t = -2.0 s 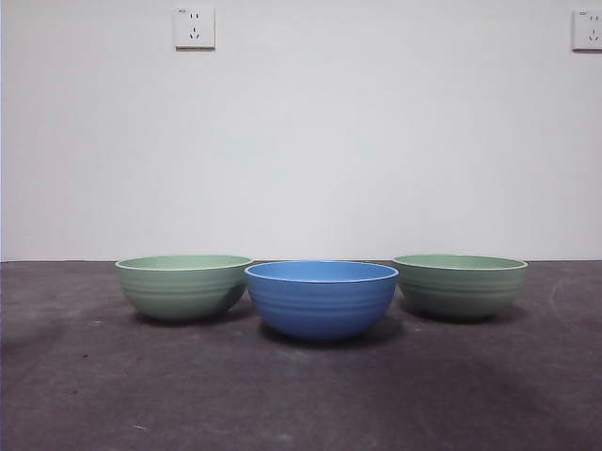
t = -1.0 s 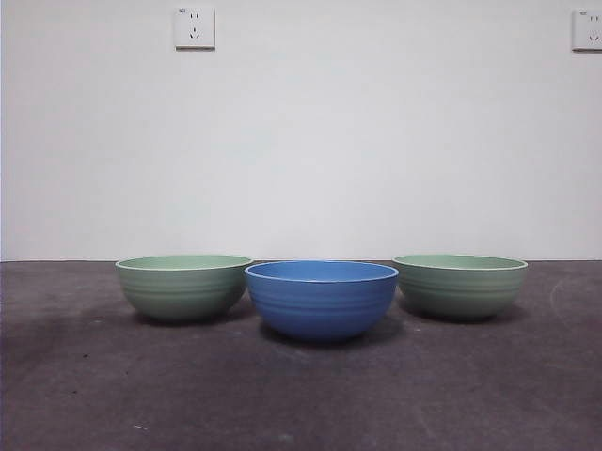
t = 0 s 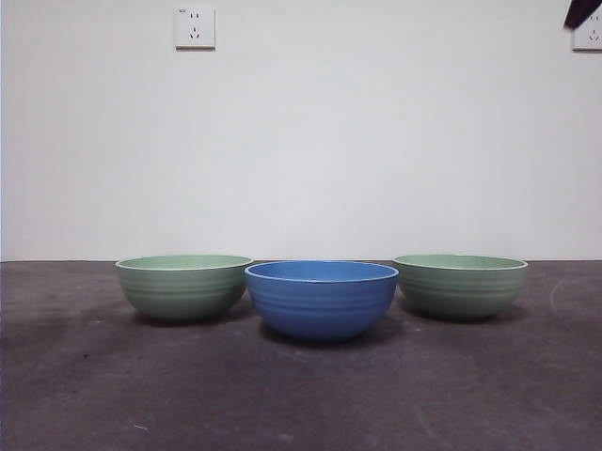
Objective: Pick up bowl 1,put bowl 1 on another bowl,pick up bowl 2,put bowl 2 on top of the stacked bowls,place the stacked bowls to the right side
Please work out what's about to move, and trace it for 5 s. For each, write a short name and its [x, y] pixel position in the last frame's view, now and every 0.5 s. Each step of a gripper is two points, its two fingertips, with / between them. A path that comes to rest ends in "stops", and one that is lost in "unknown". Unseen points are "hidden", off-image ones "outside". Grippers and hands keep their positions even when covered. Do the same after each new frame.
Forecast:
green ribbed bowl: [460, 287] [460, 287] [460, 286] [457, 269] [368, 212] [324, 243] [318, 273] [319, 280] stops
green ribbed bowl: [184, 288] [184, 288] [184, 288] [184, 288] [184, 288] [184, 288] [184, 288] [184, 288] [184, 288] [184, 288] [186, 256]
left gripper: outside outside outside outside outside outside outside [19, 136]/[83, 101] [81, 251]/[155, 230] [110, 282]/[161, 272] [125, 254]/[146, 250]
right gripper: [566, 28]/[600, 61] [495, 200]/[586, 232] [502, 278]/[544, 295] [508, 275]/[517, 279] [422, 214]/[431, 217] [379, 238]/[388, 240] [366, 261]/[392, 263] [370, 181]/[409, 188] outside outside outside

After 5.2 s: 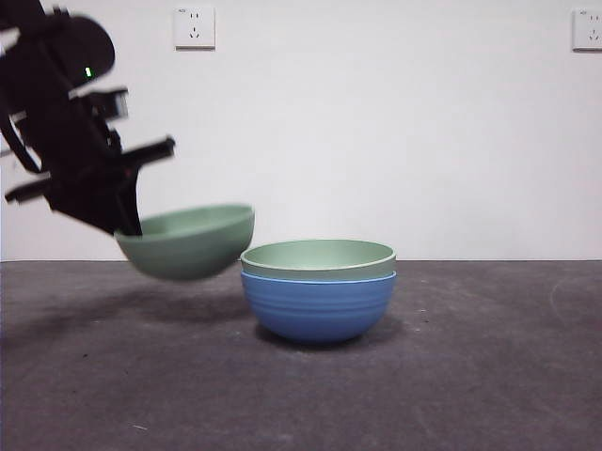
green ribbed bowl: [319, 280] [319, 280] [319, 280] [314, 280] [316, 281] [319, 283] [319, 283] [319, 283] [316, 282] [360, 257] [455, 228]
green ribbed bowl: [186, 242] [286, 127] [316, 205] [311, 256] [313, 259] [316, 262] [316, 262] [316, 262] [314, 262] [359, 239] [455, 213]
blue ribbed bowl: [319, 302] [319, 302] [319, 302] [314, 300] [316, 300] [319, 302] [319, 302] [319, 302] [316, 301] [360, 276] [455, 246]
left gripper: [130, 241]/[140, 239] [223, 127]/[232, 123] [255, 192]/[267, 190] [253, 247]/[283, 243] [248, 200]/[294, 191] outside outside outside outside outside outside
right gripper: outside outside outside outside outside [362, 146]/[447, 173] [348, 214]/[429, 235] [349, 275]/[405, 290] [364, 277]/[390, 288] [412, 249]/[432, 256] [503, 223]/[521, 228]

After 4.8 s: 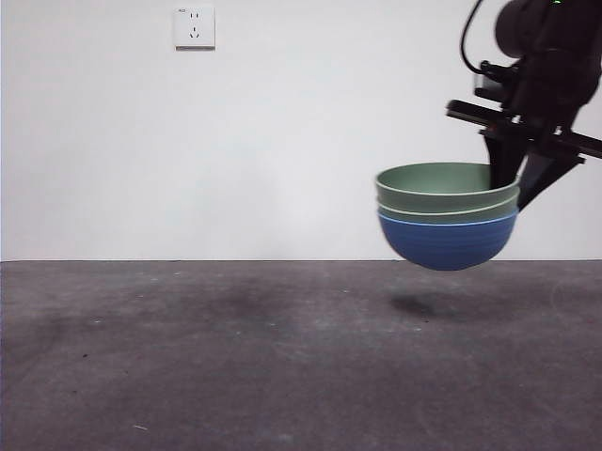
green ribbed bowl: [448, 214] [467, 253] [476, 268] stops
green ribbed bowl: [448, 199] [467, 238] [475, 254] stops
blue ribbed bowl: [448, 232] [467, 270] [476, 285] stops
right gripper: [497, 208]/[515, 213] [515, 249]/[533, 255] [520, 267]/[553, 279] [527, 170]/[573, 183] outside outside outside outside outside outside outside

